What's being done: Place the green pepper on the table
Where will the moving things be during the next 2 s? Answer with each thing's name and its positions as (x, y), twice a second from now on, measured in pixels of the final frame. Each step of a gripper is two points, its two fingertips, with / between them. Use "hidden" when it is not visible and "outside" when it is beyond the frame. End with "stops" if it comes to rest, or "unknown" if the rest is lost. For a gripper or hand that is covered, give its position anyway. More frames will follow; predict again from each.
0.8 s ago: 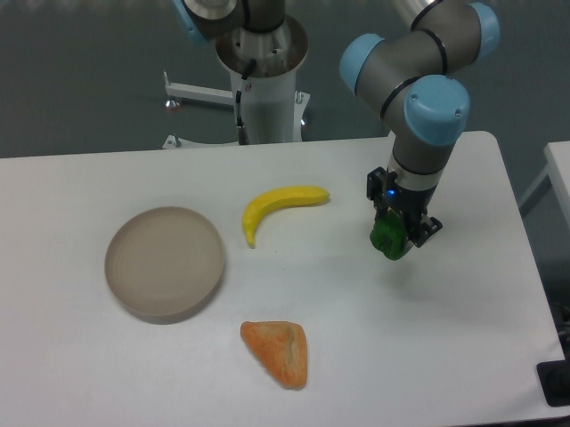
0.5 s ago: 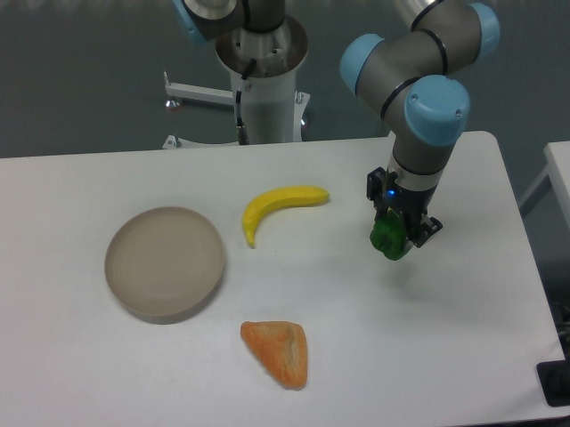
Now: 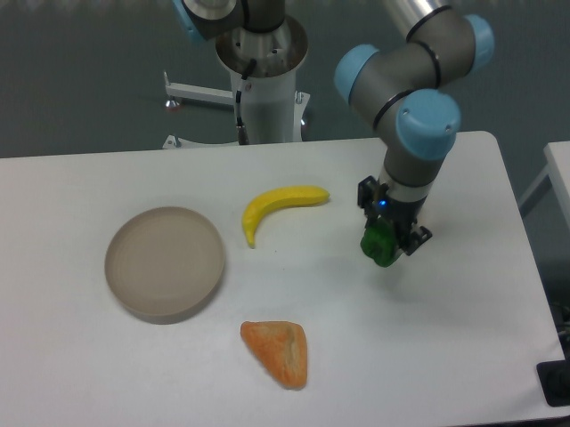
green pepper: (380, 242) (337, 262) (307, 254) stops
gripper: (392, 244)/(381, 233) (342, 268)/(331, 258) (325, 272)/(297, 248) (362, 258)/(324, 228) (398, 238)/(363, 204)

